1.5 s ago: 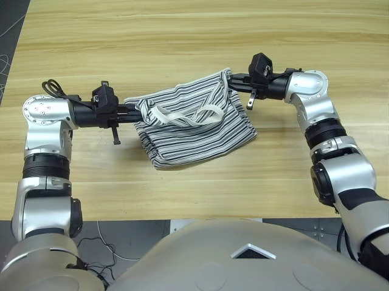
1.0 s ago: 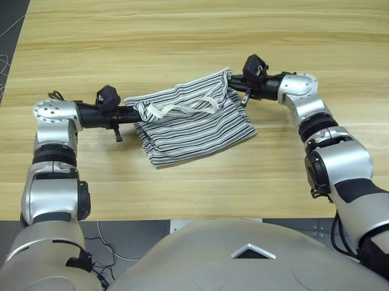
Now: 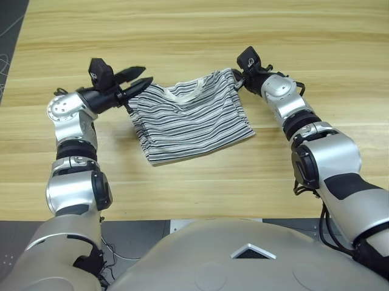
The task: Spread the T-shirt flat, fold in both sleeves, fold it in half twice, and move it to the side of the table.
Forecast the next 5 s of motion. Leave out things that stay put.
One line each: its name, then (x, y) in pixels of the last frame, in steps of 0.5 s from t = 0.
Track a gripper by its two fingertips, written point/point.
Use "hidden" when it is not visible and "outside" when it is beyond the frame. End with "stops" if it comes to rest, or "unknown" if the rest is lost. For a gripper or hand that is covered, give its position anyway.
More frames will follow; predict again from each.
black and white striped T-shirt: (191, 118) (191, 115) (191, 112) (191, 109) (192, 109) (194, 108) (198, 107) (203, 109) (207, 114) (211, 119) (211, 119)
left gripper: (146, 68)/(153, 78) (155, 82)/(161, 92) (165, 96)/(168, 107) (172, 103)/(174, 115) (173, 86)/(173, 96) (174, 69)/(172, 78) (180, 77)/(177, 83) (183, 88)/(180, 94) (180, 94)/(177, 105) (177, 100)/(173, 115) (171, 128)/(165, 144)
right gripper: (230, 69)/(229, 79) (232, 74)/(230, 83) (233, 79)/(232, 87) (234, 84)/(233, 93) (228, 91)/(228, 101) (223, 98)/(222, 109) (222, 114)/(223, 124) (228, 124)/(229, 135) (242, 124)/(244, 138) (257, 124)/(258, 141) (248, 142)/(255, 160)

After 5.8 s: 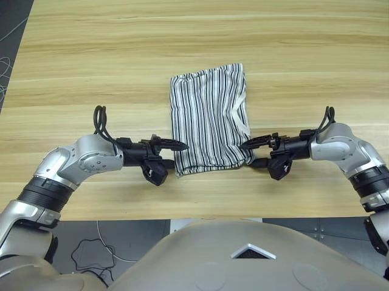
black and white striped T-shirt: (211, 119) (211, 119) (211, 119) (211, 137) (209, 141) (208, 128) (207, 124) (207, 124) (211, 108) (380, 107) (385, 105)
left gripper: (189, 147)/(181, 164) (190, 152)/(184, 164) (189, 153)/(185, 159) (187, 167)/(183, 171) (176, 162)/(173, 168) (173, 119)/(171, 126) (165, 95)/(167, 108) (153, 85)/(157, 98) (154, 81)/(158, 94) (134, 18)/(148, 27) outside
right gripper: (239, 147)/(246, 164) (236, 153)/(241, 164) (237, 158)/(240, 164) (241, 168)/(244, 173) (243, 154)/(244, 161) (235, 107)/(235, 115) (234, 86)/(232, 100) (213, 71)/(211, 91) (208, 83)/(205, 99) (380, 98)/(377, 118) outside

